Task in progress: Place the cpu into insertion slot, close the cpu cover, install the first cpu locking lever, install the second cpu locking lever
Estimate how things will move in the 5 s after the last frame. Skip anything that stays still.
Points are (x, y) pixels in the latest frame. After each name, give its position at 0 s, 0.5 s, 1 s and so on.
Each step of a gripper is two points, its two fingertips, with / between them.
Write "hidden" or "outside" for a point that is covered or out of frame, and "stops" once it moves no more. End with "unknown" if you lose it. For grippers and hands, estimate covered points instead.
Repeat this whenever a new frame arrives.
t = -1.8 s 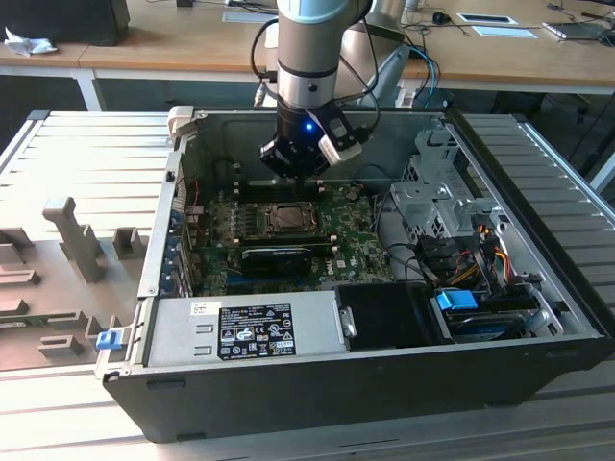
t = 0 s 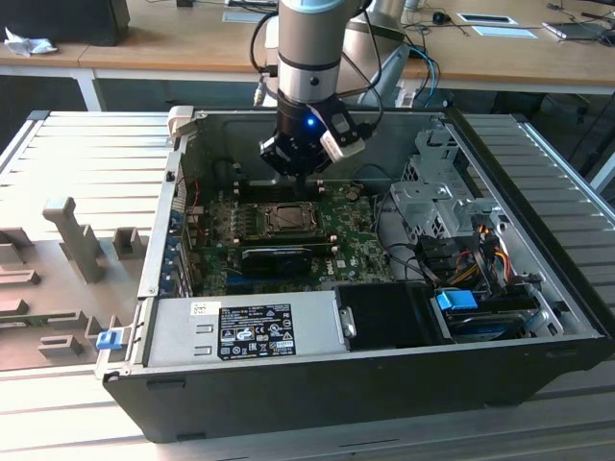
gripper: (301, 201)/(301, 201) (302, 206)/(302, 207) (303, 208)/(302, 208) (304, 211)/(303, 211) (304, 214)/(304, 214) (305, 215)/(304, 215) (305, 214)/(305, 214) (305, 213)/(304, 213) (305, 220)/(305, 220) (305, 227)/(304, 227) (304, 229)/(304, 229)

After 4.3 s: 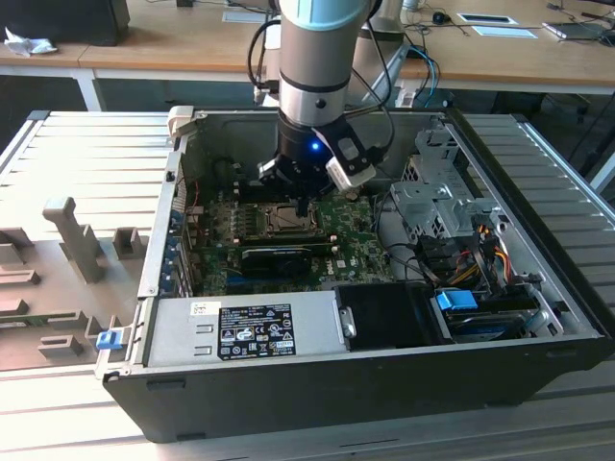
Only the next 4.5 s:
thin metal cpu locking lever: (290, 221) (290, 221) (290, 221) (290, 223) (289, 226) (288, 229) stops
gripper: (305, 225)/(304, 225) (304, 228)/(304, 228) (303, 231)/(302, 231) (294, 235)/(294, 235) (285, 238)/(284, 238) (283, 243)/(282, 243) (276, 248)/(276, 248) (271, 248)/(270, 248) stops

